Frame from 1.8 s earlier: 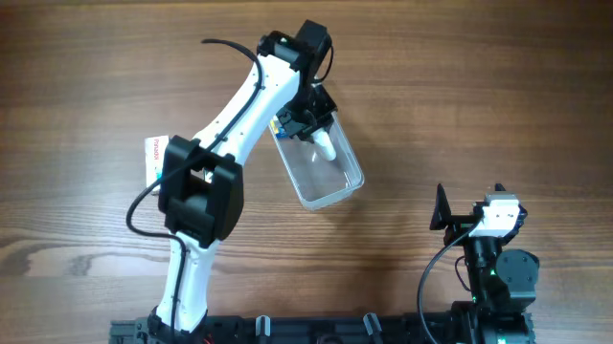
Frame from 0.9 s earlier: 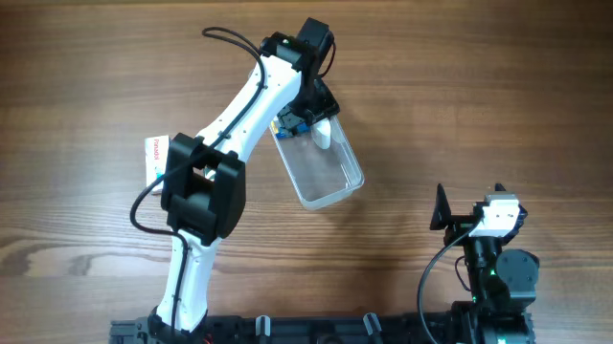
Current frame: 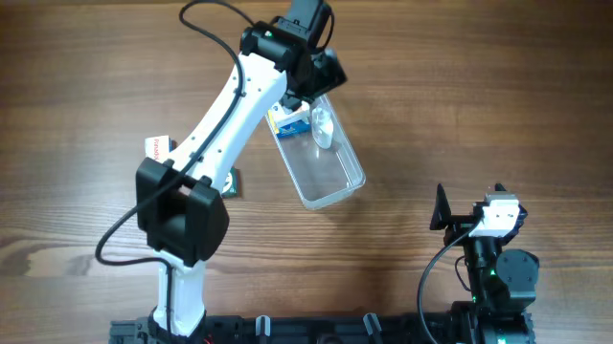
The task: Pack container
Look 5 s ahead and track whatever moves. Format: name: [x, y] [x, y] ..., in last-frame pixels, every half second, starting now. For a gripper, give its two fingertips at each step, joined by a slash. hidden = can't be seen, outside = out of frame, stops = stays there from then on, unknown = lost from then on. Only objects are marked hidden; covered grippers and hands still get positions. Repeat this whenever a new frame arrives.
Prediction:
small green box with white round logo: [221, 183] [221, 183] [221, 183] [221, 183] [221, 183] [221, 183] [221, 181] [220, 177] [229, 161] [248, 132] hidden
left gripper: [339, 81]/[310, 100] [296, 50]/[263, 94] [244, 125]/[232, 163] [230, 155]/[226, 192] [226, 163]/[226, 199] [223, 161]/[225, 199] [221, 161]/[224, 196] [220, 161]/[223, 191] [231, 145]/[231, 176] [262, 115]/[256, 149] [293, 116]/[288, 149]

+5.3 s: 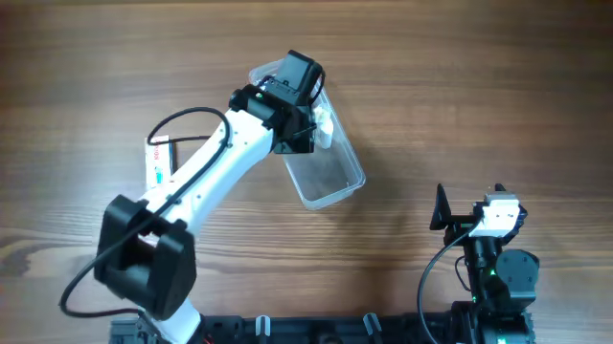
left gripper: [302, 118]/[301, 150] [301, 122]/[303, 153] [298, 129]/[303, 158] [297, 129]/[305, 163] [297, 127]/[305, 162] [270, 116]/[269, 154] [199, 104]/[174, 152] [172, 118]/[139, 152] [169, 132]/[135, 151] [174, 141]/[138, 152] [173, 151]/[142, 157]

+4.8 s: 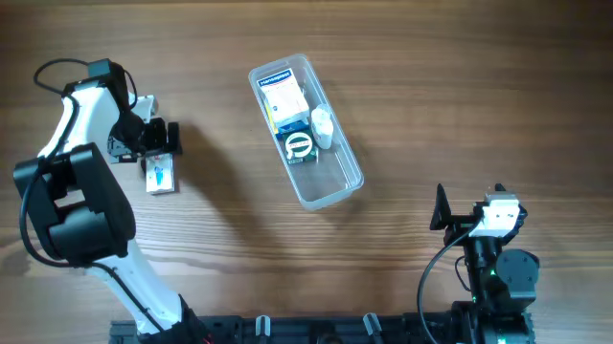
white Panadol box: [160, 165] [158, 164] [159, 148] [179, 114] [256, 98] [299, 106] [312, 127] [310, 149] [311, 162] [312, 173] [312, 174]
left gripper: [177, 149]/[141, 157] [169, 150]/[143, 155] [167, 132]/[143, 140] [184, 98]/[161, 109] [260, 83]/[237, 94] [303, 92]/[281, 104] [317, 111]/[294, 124] [315, 132]/[293, 146] [315, 144]/[293, 157] [315, 146]/[291, 161] [304, 127]/[282, 148]

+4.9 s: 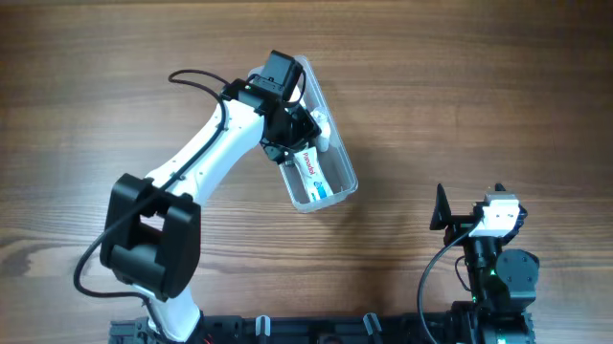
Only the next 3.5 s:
left gripper: [316, 140]/[286, 159] [258, 78]/[265, 103] [196, 41]/[228, 75] [119, 129]/[170, 103] [125, 183]/[178, 165] [137, 200]/[185, 187] [139, 201]/[185, 190] [142, 201]/[185, 192]

